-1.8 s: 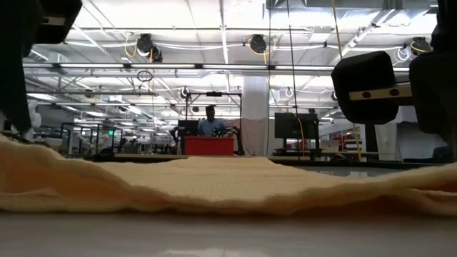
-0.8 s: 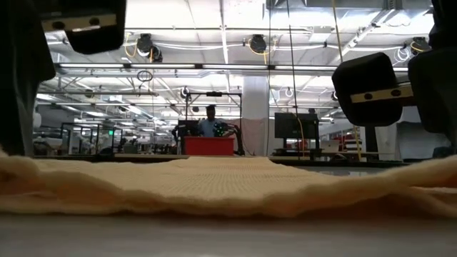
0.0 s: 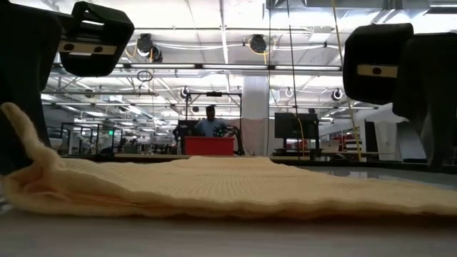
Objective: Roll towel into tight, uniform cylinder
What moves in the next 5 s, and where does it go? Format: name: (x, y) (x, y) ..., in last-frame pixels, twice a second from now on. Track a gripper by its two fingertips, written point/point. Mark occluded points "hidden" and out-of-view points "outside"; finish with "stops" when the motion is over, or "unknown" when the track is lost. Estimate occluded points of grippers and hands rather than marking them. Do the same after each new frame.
yellow waffle-weave towel: (226, 188) (226, 189) (234, 193) (234, 189) (241, 186) (239, 127) (236, 89) (228, 89) (246, 152) (256, 168) (248, 174)
robot's left gripper: (49, 167)/(46, 168) (49, 167)/(46, 168) (87, 167)/(85, 168) (90, 167)/(87, 167) (102, 165)/(99, 165) (115, 77)/(113, 76) (110, 55)/(109, 53) (56, 58)/(54, 56) (74, 140)/(73, 139) (116, 169)/(116, 168) (109, 180)/(108, 178)
robot's right gripper: outside/(439, 160) outside/(430, 174) outside/(440, 193) outside/(421, 165) outside/(454, 202) (454, 61)/(453, 61) outside outside (405, 129)/(405, 129) (382, 155)/(383, 155) (379, 155)/(381, 166)

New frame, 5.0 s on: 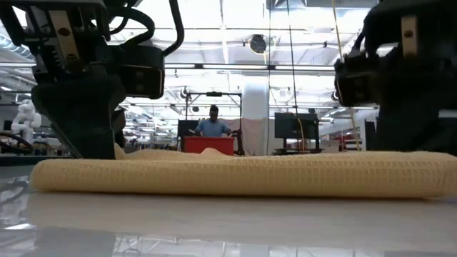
yellow waffle-weave towel: (248, 174) (231, 174) (214, 174) (196, 174) (203, 175) stops
robot's left gripper: (109, 180)/(108, 178) (112, 181)/(111, 177) (74, 173)/(70, 145) (74, 79)/(63, 34) (53, 35)/outside (116, 71)/(99, 43) (140, 74)/(134, 52) (123, 90)/(104, 73) (91, 84)/(40, 63) (93, 106)/(24, 101) (77, 144)/outside
robot's right gripper: (379, 155)/(381, 166) (374, 37)/(351, 79) (386, 141)/(349, 178) (375, 150)/(338, 187) (371, 64)/(328, 125) outside/(327, 65) (352, 18)/(309, 69) (293, 60)/(271, 90) (367, 17)/(320, 65) (366, 110)/(324, 133) (380, 160)/(335, 152)

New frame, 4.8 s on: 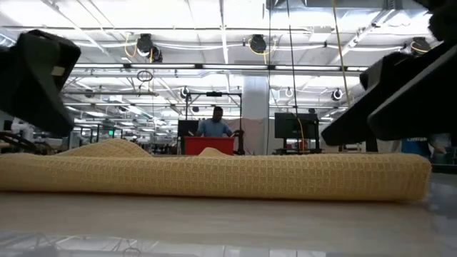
yellow waffle-weave towel: (206, 175) (204, 177) (201, 180) (201, 176) (218, 133) (223, 142) (228, 150) (227, 152) (225, 153) (213, 163) (191, 151)
robot's left gripper: (71, 130)/outside (91, 164)/(28, 188) (83, 181)/(19, 202) (36, 201)/(11, 207) outside (49, 173)/(46, 171) (65, 181)/(63, 179) (78, 176)/(76, 173) (79, 176)/(77, 173) (80, 176)/(78, 173) (56, 166)/(20, 136)
robot's right gripper: (371, 127)/(326, 138) (366, 164)/(332, 158) (350, 206)/(329, 197) (345, 201)/(341, 200) (399, 137)/(395, 140) (389, 178)/(386, 181) (418, 93)/(384, 123) outside/(345, 83) (330, 132)/(308, 110) (303, 155)/(303, 153) (292, 132)/(292, 132)

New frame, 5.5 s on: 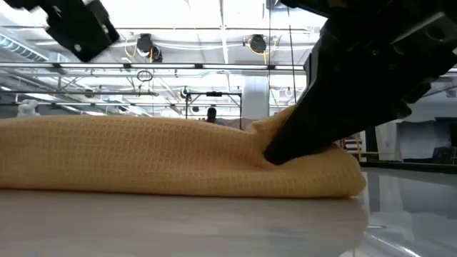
yellow waffle-weave towel: (177, 156) (177, 156) (177, 157) (189, 151) (201, 145) (204, 153) (206, 158) (208, 159) (196, 163) (183, 159) (174, 159)
robot's left gripper: (105, 48)/(71, 8) (37, 118)/outside (50, 141)/(16, 141) (2, 88)/outside (57, 101)/(55, 100) (45, 152)/(43, 151) (72, 151)/(69, 149) (76, 151)/(72, 149) (74, 141)/(71, 139) (72, 94)/(68, 91) (81, 135)/(58, 128)
robot's right gripper: (274, 150)/(274, 150) (275, 152)/(275, 152) (277, 154)/(277, 154) (290, 129)/(290, 129) (324, 131)/(324, 131) (330, 141)/(329, 141) (331, 142)/(319, 138) (341, 56)/(327, 65) (303, 153)/(303, 153) (298, 165)/(298, 165) (255, 101)/(255, 101)

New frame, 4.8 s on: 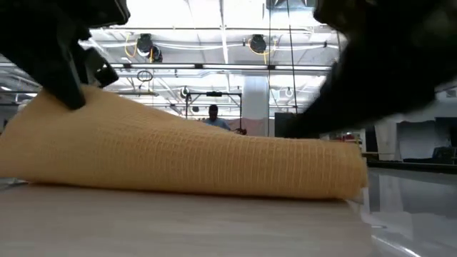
yellow waffle-weave towel: (175, 156) (173, 164) (175, 171) (175, 172) (179, 173) (184, 173) (190, 169) (191, 163) (186, 162) stops
robot's left gripper: (90, 114)/(80, 108) (92, 108)/(60, 93) (78, 46)/(39, 22) (67, 129)/(19, 136) (68, 160)/outside (73, 189)/(7, 207) (50, 184)/outside (35, 180)/outside (47, 177)/(6, 164) (46, 177)/(5, 163) (82, 162)/(47, 146)
robot's right gripper: (284, 139)/(284, 139) (244, 126)/(244, 126) (258, 182)/(258, 182) (261, 186)/(261, 186) (264, 191)/(264, 191) (270, 114)/(270, 114) (368, 96)/(325, 112) (374, 115)/(318, 125) (333, 174)/(293, 152) (315, 190)/(297, 181) (325, 199)/(319, 199)

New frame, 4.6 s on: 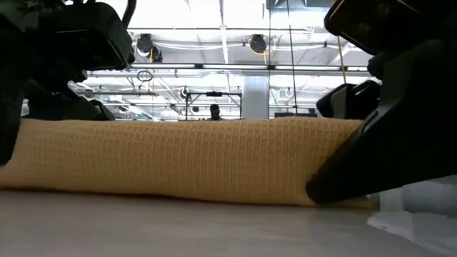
yellow waffle-weave towel: (184, 161) (187, 162) (189, 163) (189, 163) (194, 162) (203, 158) (208, 152) (206, 148) (197, 155) (200, 160) (200, 160)
robot's left gripper: (46, 177)/(5, 163) (89, 146)/(51, 124) (118, 53)/(64, 20) (74, 140)/outside (66, 183)/(44, 185) (56, 187)/(47, 184) (78, 180)/(74, 177) (72, 172)/(67, 168) (90, 135)/(64, 110) (87, 96)/(51, 78) (79, 113)/(50, 109)
robot's right gripper: (318, 192)/(303, 186) (326, 200)/(320, 200) (319, 191)/(315, 192) (321, 196)/(317, 198) (332, 199)/(320, 200) (386, 26)/(346, 67) (371, 116)/(341, 130) (341, 106)/(339, 108) (333, 124)/(333, 125) (346, 146)/(346, 146) (345, 143)/(345, 143)

